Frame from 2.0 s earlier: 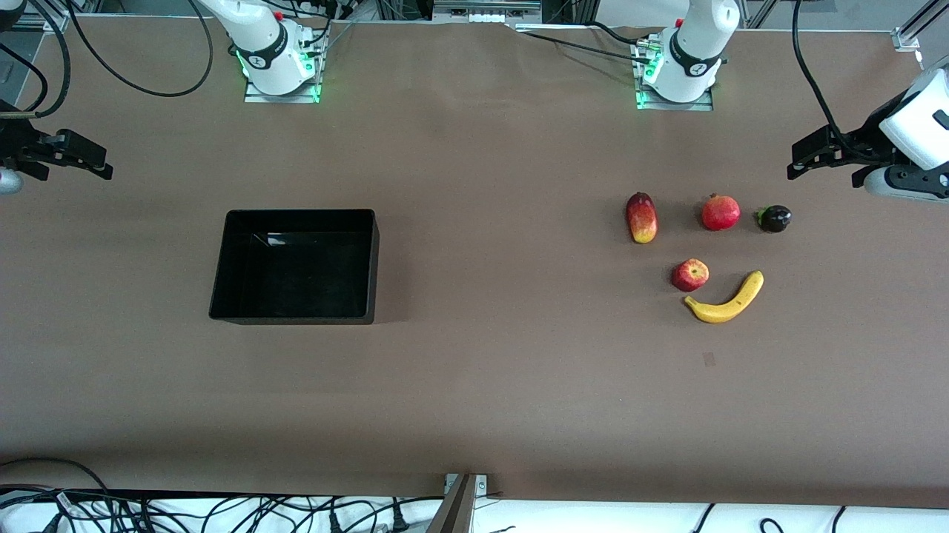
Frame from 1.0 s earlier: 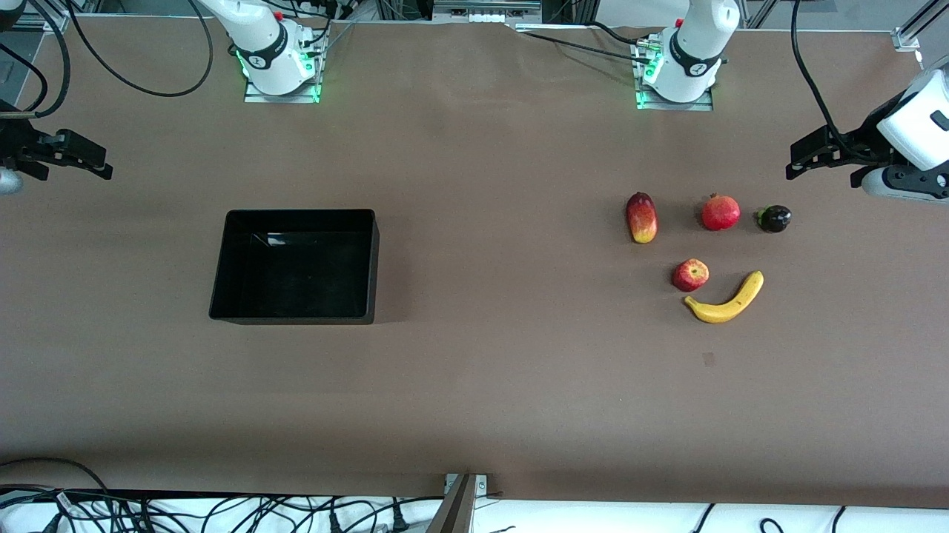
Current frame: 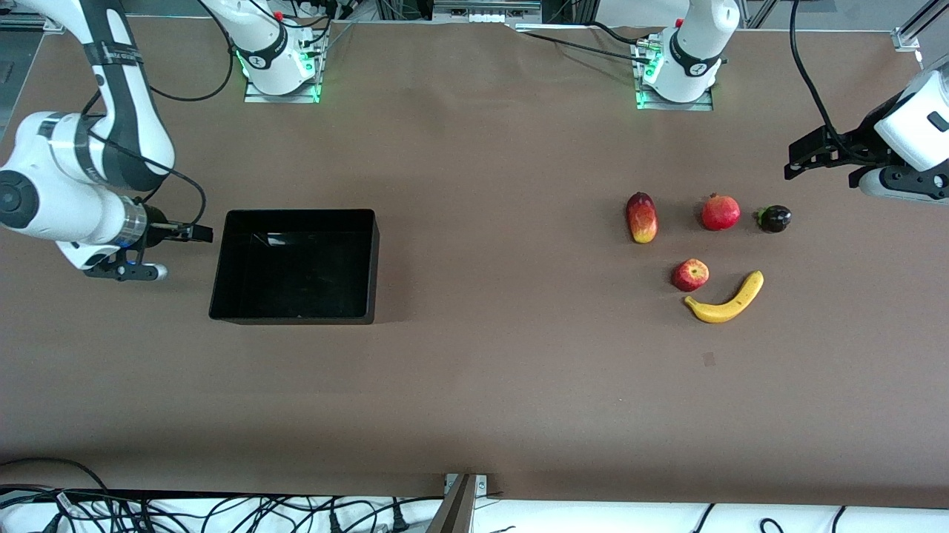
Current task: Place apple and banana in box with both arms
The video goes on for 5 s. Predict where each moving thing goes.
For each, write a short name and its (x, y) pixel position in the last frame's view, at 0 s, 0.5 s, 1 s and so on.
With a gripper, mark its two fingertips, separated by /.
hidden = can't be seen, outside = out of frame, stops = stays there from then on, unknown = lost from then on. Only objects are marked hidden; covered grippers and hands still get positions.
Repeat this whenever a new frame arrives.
black box: (294, 266) (294, 266) (294, 266) (292, 270) (288, 279) (287, 288) (399, 259) (496, 234) (518, 238) (540, 241) (558, 244)
robot's right gripper: (164, 234)/(206, 237) (185, 228)/(224, 232) (190, 235)/(228, 239) (218, 239)/(229, 239) (223, 240)/(225, 240) (224, 243)/(227, 243) (286, 234)/(289, 234) (409, 218)/(412, 217) (466, 221)/(468, 221) (473, 221)/(480, 220) (416, 226)/(456, 224)

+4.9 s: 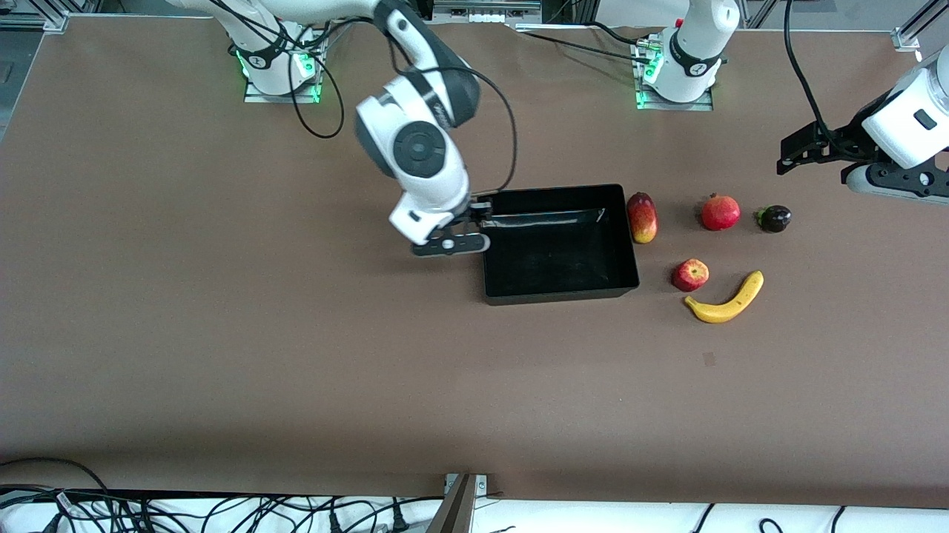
red apple: (690, 275) (690, 275) (690, 275) (690, 275) (690, 275) (690, 275) (690, 275) (690, 275) (690, 275) (648, 257) hidden
robot's left gripper: (779, 169)/(838, 178) (777, 176)/(834, 184) (746, 219)/(798, 226) (703, 250)/(746, 255) (686, 259)/(724, 273) (679, 258)/(714, 275) (676, 263)/(710, 279) (673, 263)/(706, 279) (675, 267)/(700, 280) (645, 244)/(673, 262) (551, 219)/(580, 231)
robot's right gripper: (443, 226)/(475, 223) (263, 241)/(314, 244) (161, 230)/(214, 230) (152, 233)/(205, 231) (142, 232)/(195, 232) (125, 228)/(178, 230) (86, 217)/(143, 222) (91, 193)/(148, 195) (78, 176)/(131, 178) stops

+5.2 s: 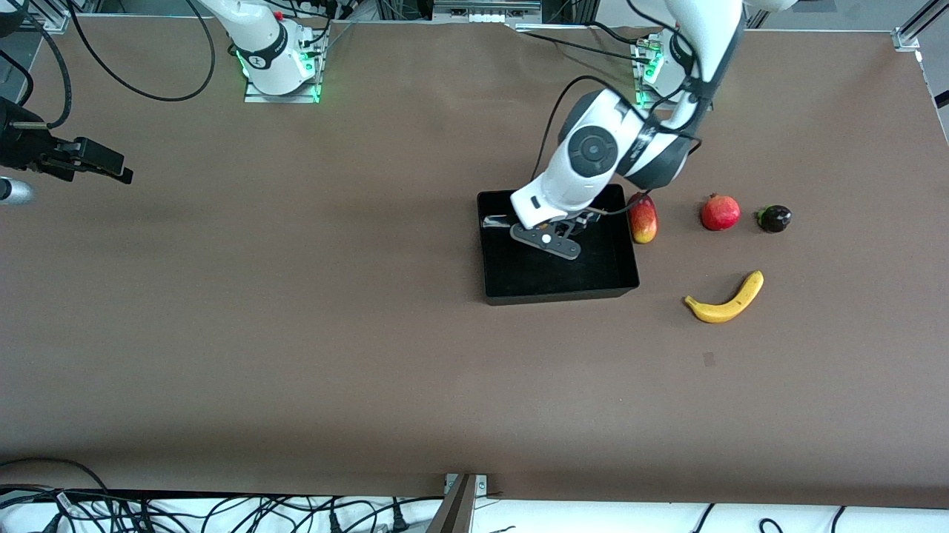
yellow banana: (728, 301) (728, 301) (728, 301) (728, 301) (728, 301) (728, 301) (728, 301) (728, 301) (728, 301) (722, 295) (707, 276)
robot's left gripper: (526, 221)/(554, 231) (509, 236)/(536, 245) (505, 237)/(531, 245) (501, 236)/(536, 247) (536, 230)/(577, 240) (623, 242)/(664, 259) (695, 264)/(731, 290) (713, 282)/(738, 316) (715, 285)/(738, 317) (717, 294)/(726, 307) (709, 276)/(718, 289)

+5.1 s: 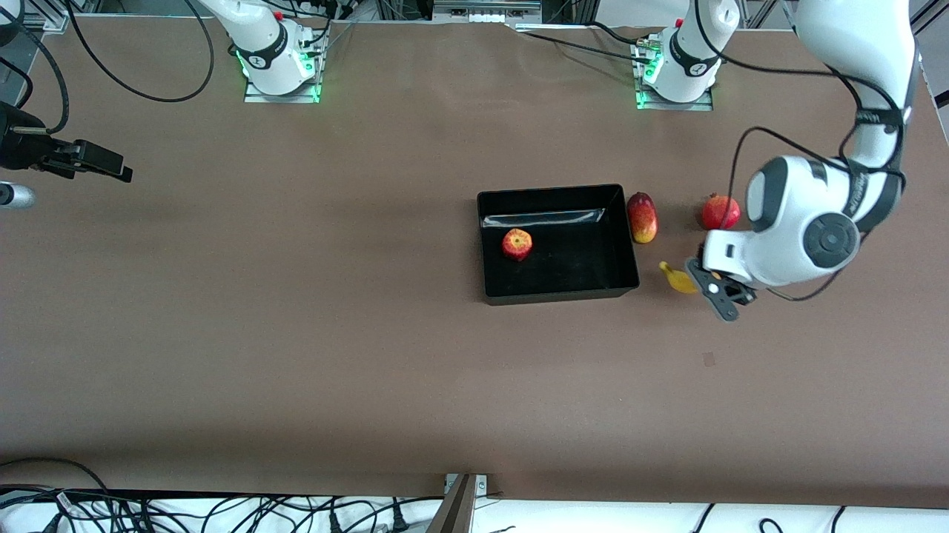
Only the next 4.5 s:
yellow banana: (706, 274) (611, 243) (575, 237) (573, 241) stops
robot's left gripper: (702, 272)/(711, 284) (598, 229)/(608, 241) (578, 234)/(588, 244) (576, 242)/(586, 251) (575, 244)/(587, 254) (570, 237)/(598, 262) (607, 241)/(645, 266) (682, 206)/(730, 231) (764, 174)/(824, 191) (793, 178)/(851, 190)

